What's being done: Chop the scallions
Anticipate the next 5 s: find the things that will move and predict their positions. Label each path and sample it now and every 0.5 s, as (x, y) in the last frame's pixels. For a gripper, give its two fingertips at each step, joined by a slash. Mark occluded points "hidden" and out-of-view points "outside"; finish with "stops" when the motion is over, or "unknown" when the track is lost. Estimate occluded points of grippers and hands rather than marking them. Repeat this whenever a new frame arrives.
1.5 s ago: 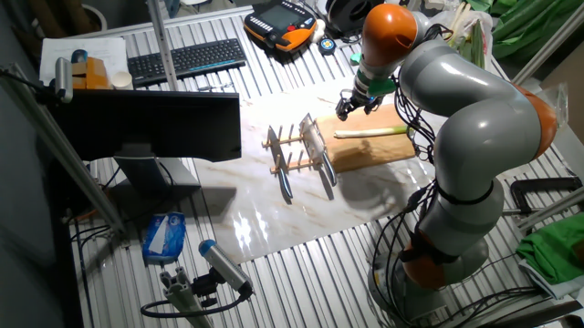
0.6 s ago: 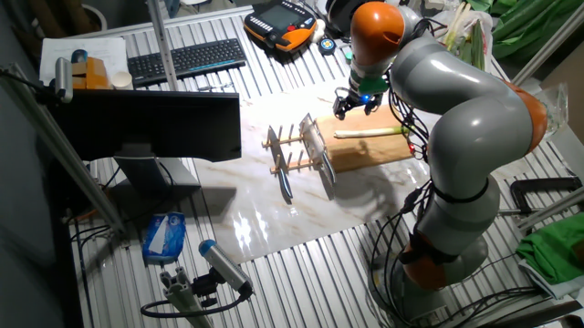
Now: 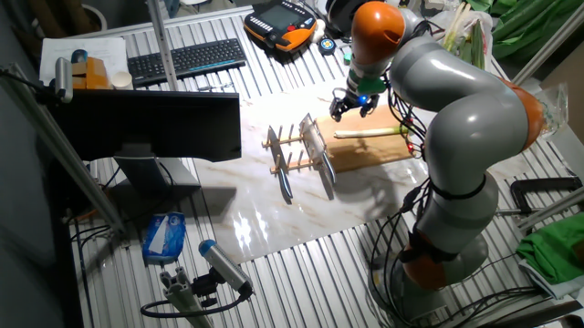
robot gripper: (337, 121)/(363, 116) (333, 122)/(359, 117) (330, 123)/(356, 118) (328, 123)/(354, 118) (328, 123)/(354, 118) (328, 123)/(354, 118) (328, 123)/(354, 118) (328, 123)/(353, 117) (324, 120)/(349, 114) (318, 120)/(343, 116) (315, 122)/(339, 118)

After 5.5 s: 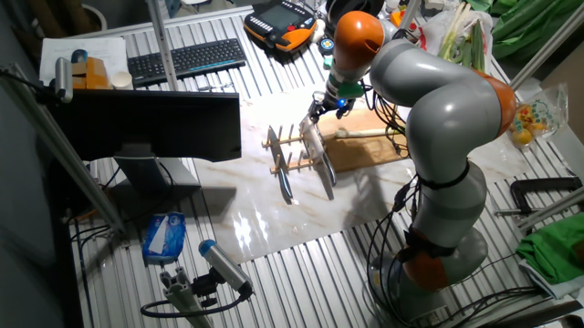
robot gripper: (315, 122)/(339, 118) (314, 122)/(339, 118) (314, 122)/(339, 118) (315, 122)/(339, 118) (315, 122)/(339, 117) (313, 121)/(338, 117) (312, 120)/(337, 116) (312, 121)/(337, 117) (311, 122)/(336, 118) (308, 127)/(333, 123) (306, 131)/(331, 128)

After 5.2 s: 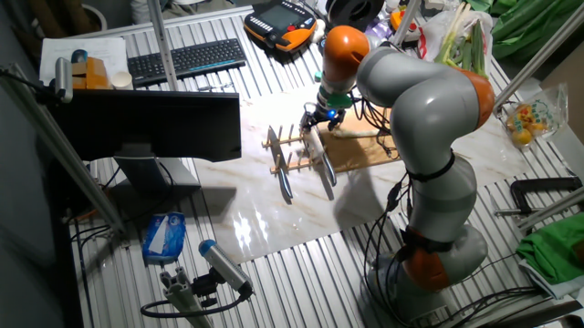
steel cleaver: (317, 146) (317, 146) (317, 146) (317, 146) (317, 146) (317, 146) (318, 147) (319, 146) (319, 143) (325, 141) (329, 141)
robot gripper: (305, 133)/(330, 129) (305, 137)/(329, 133) (305, 140)/(328, 138) (307, 138)/(324, 136) (309, 137)/(322, 135) (312, 137)/(319, 136) (313, 138)/(318, 137) (313, 136)/(318, 135) (314, 133)/(318, 132) (319, 130)/(324, 129) (323, 129)/(328, 128)

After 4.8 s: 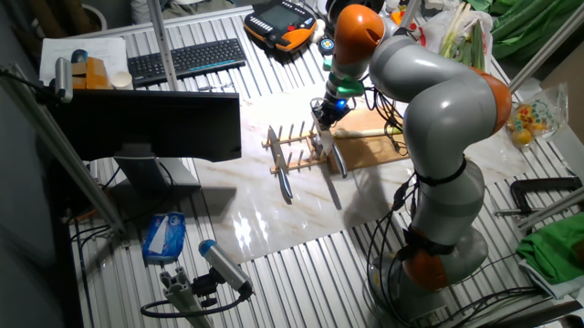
steel cleaver: (328, 140) (329, 141) (329, 142) (329, 143) (328, 144) (328, 145) (328, 144) (328, 144) (338, 139) (343, 139) (346, 137)
robot gripper: (323, 128)/(328, 128) (324, 129)/(328, 128) (324, 131)/(328, 130) (324, 131)/(328, 130) (323, 132)/(328, 131) (323, 132)/(328, 131) (323, 132)/(328, 131) (323, 131)/(328, 130) (332, 127)/(337, 126) (337, 126)/(342, 125) (339, 125)/(344, 124)

